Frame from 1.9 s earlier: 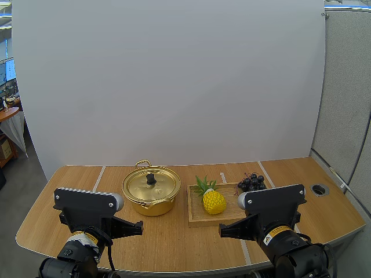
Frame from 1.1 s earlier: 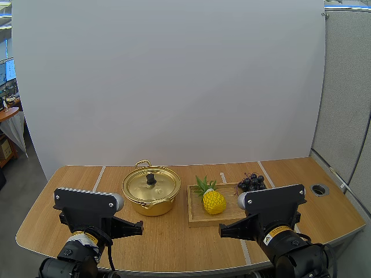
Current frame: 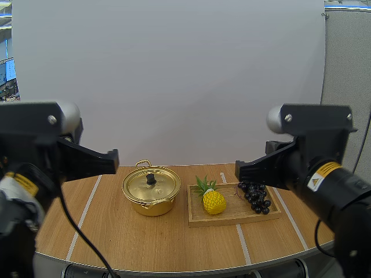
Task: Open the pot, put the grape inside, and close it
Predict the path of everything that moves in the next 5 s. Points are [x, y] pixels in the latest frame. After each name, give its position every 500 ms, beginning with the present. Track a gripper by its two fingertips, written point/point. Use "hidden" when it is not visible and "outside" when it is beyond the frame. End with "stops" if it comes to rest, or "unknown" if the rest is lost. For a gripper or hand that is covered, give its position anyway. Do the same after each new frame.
gold pot lid with black knob: [151, 184] [151, 184] [151, 184] [151, 184] [151, 184] [151, 184] [151, 184] [151, 184] [151, 184] [150, 184] [146, 155]
robot's left gripper: [84, 123]/[84, 123] [64, 120]/[64, 120] [97, 124]/[97, 124] [101, 138]/[115, 139] [100, 131]/[129, 144] [134, 146]/[155, 159] [142, 146]/[161, 155] [147, 158]/[164, 169] [147, 166]/[163, 176] [151, 171]/[157, 174] [149, 141]/[156, 145]
robot's right gripper: [271, 145]/[271, 145] [286, 141]/[286, 141] [266, 152]/[266, 152] [253, 150]/[271, 149] [244, 147]/[279, 145] stops

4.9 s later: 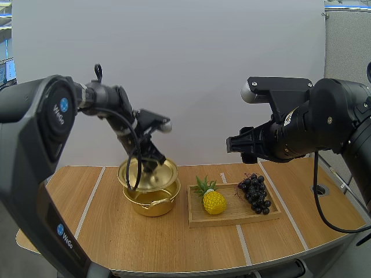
gold pot lid with black knob: [148, 173] [137, 81] [131, 25] hidden hidden hidden hidden hidden hidden hidden hidden
robot's left gripper: [150, 152]/[156, 156] [137, 55]/[146, 60] outside outside stops
robot's right gripper: [244, 147]/[279, 145] [244, 147]/[279, 145] [244, 148]/[279, 146] [244, 148]/[278, 145] [235, 157]/[264, 154] [250, 158]/[277, 157] [249, 168]/[275, 166] [245, 181]/[268, 179] [244, 185]/[267, 183] [243, 194]/[265, 192] [247, 191]/[261, 189]

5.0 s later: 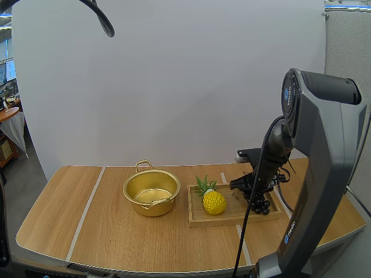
bunch of dark grapes: [254, 194] [244, 162] [203, 138] [162, 139] [152, 160] [152, 177] [151, 183] [150, 185] [149, 187] stops
robot's right gripper: [247, 191]/[261, 189] [245, 148]/[260, 145] [182, 126]/[197, 121] [144, 134]/[159, 128] [139, 161]/[152, 156] [141, 175]/[153, 170] [142, 184]/[154, 179] [145, 189]/[157, 184] [145, 190]/[157, 184] [141, 188]/[162, 179] [137, 148]/[161, 138]

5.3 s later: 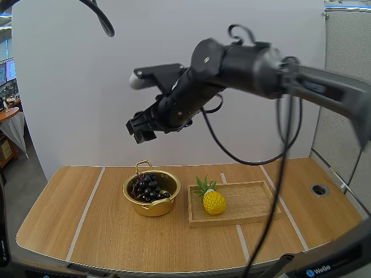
gold pot lid with black knob: hidden hidden hidden hidden hidden [107, 1] [116, 19] [127, 82] [139, 137] [148, 166] [151, 177]
robot's left gripper: outside outside outside outside outside outside outside [129, 79]/[137, 84] [142, 115]/[148, 120] [152, 152]/[157, 156] [155, 165]/[160, 169]
robot's right gripper: [140, 132]/[166, 123] [173, 167]/[203, 152] [204, 208]/[233, 191] [227, 200]/[227, 200] [227, 200]/[227, 200] [227, 200]/[227, 200] [224, 186]/[224, 186] stops

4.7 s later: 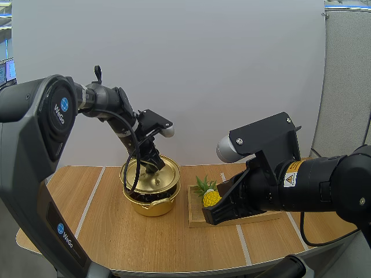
gold pot lid with black knob: [150, 174] [152, 180] [152, 184] stops
robot's left gripper: [153, 160]/[158, 164] [155, 165]/[160, 169] [155, 170]/[160, 174] [152, 166]/[166, 178] [149, 128]/[165, 143] [116, 27]/[145, 51] [111, 26]/[111, 27] [99, 53]/[99, 53] [91, 85]/[91, 85] [94, 130]/[94, 130] [107, 169]/[107, 169]
robot's right gripper: [224, 185]/[224, 185] [224, 185]/[224, 185] [224, 185]/[224, 185] [224, 185]/[224, 185] [224, 185]/[224, 185] [224, 185]/[224, 185] [216, 187]/[216, 187] [247, 126]/[247, 126] [266, 93]/[266, 93] [259, 123]/[259, 123] [247, 177]/[247, 177]

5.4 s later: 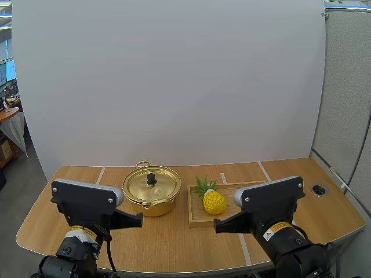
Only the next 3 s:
robot's left gripper: [111, 188]/[111, 188] [113, 198]/[113, 198] [111, 199]/[111, 199] stops
robot's right gripper: [244, 197]/[244, 197] [244, 208]/[244, 208] [247, 208]/[247, 208] [253, 207]/[253, 207] [253, 207]/[253, 207] [244, 208]/[244, 208] [244, 208]/[244, 208]

